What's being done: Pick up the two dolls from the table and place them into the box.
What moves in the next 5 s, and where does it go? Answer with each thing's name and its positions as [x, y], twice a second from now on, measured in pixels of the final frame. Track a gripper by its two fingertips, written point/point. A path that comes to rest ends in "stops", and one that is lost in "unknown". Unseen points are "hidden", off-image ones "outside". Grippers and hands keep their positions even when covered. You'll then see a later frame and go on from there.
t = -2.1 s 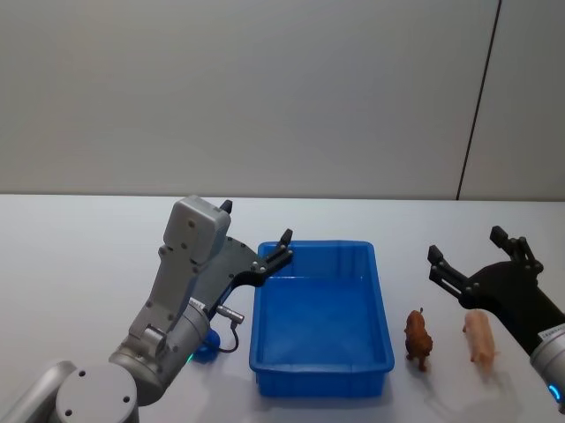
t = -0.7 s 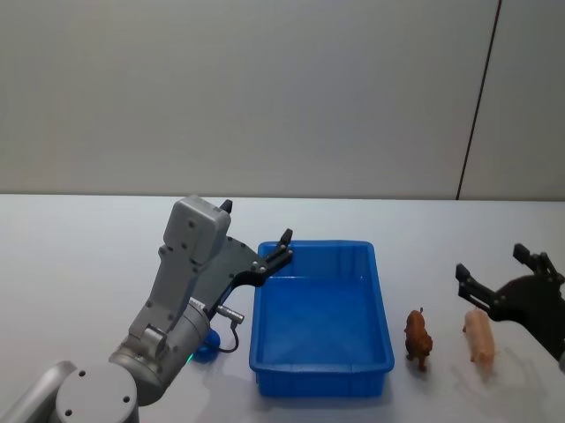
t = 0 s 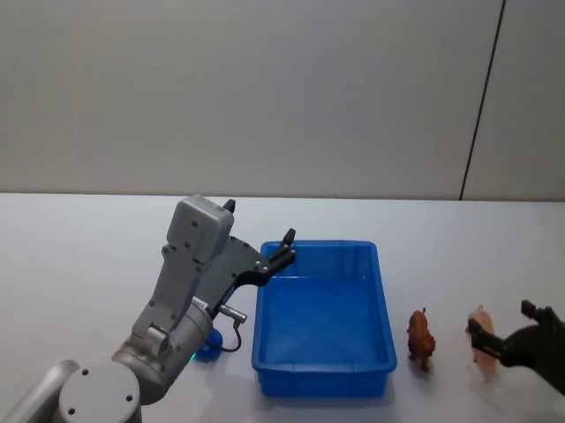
pink toy pig: [480, 338] [480, 338] [479, 337] [476, 327] [468, 304] [441, 265] [379, 272] [305, 334] [298, 328] stops
robot's right gripper: [468, 326]/[517, 308] [456, 350]/[504, 332] [455, 356]/[495, 342] [468, 353]/[486, 347] [468, 325]/[485, 318] [440, 284]/[457, 275] [383, 287]/[398, 276] [342, 314]/[369, 289] [357, 313]/[398, 279] [398, 324]/[441, 295] [412, 347]/[455, 318]

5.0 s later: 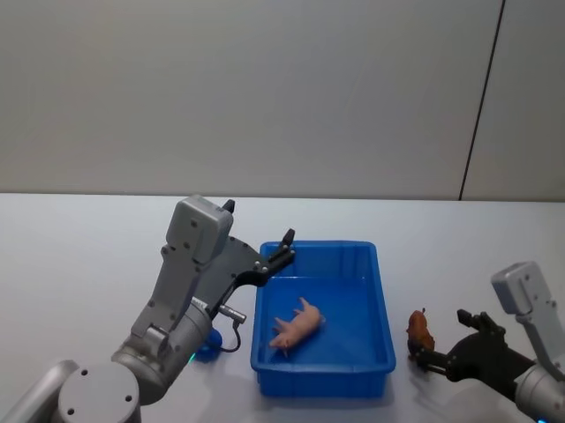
brown toy lion: [419, 339] [419, 339] [419, 330] [417, 312] [407, 259] [360, 290] [333, 344] stops
robot's left gripper: [228, 204]/[285, 232] [228, 204]/[285, 232] [228, 204]/[285, 232] [228, 204]/[285, 232] [228, 204]/[285, 232] [228, 204]/[285, 232] [228, 204]/[285, 232] [228, 204]/[285, 232] [227, 207]/[283, 235] [204, 236]/[257, 264] [183, 279]/[233, 306]
robot's right gripper: [412, 347]/[455, 318] [406, 355]/[446, 328] [409, 349]/[431, 335] [411, 331]/[429, 319] [399, 278]/[419, 265] [359, 281]/[380, 263] [346, 305]/[384, 272] [382, 309]/[424, 276] [405, 311]/[446, 279] [412, 311]/[454, 279] [414, 311]/[456, 279]

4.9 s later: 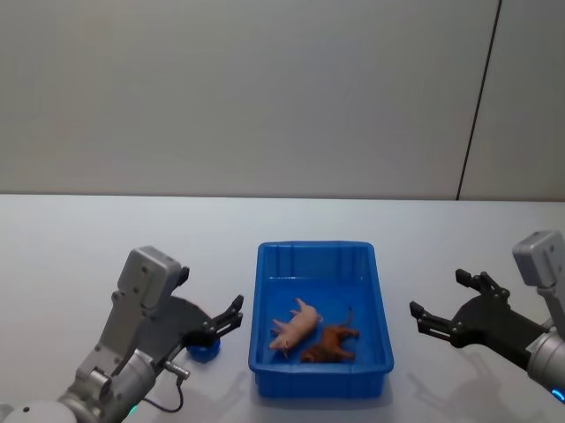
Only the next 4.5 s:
round blue toy: [204, 344] [204, 344] [204, 344] [204, 344] [204, 344] [205, 343] [211, 332] [226, 298] [258, 260] [278, 300]
robot's left gripper: [185, 271]/[236, 298] [176, 303]/[224, 329] [173, 317]/[217, 344] [173, 324]/[215, 353] [174, 321]/[214, 350] [186, 331]/[214, 353] [195, 335]/[214, 350] [211, 297]/[227, 310] [255, 235]/[273, 253] [286, 197]/[324, 239]

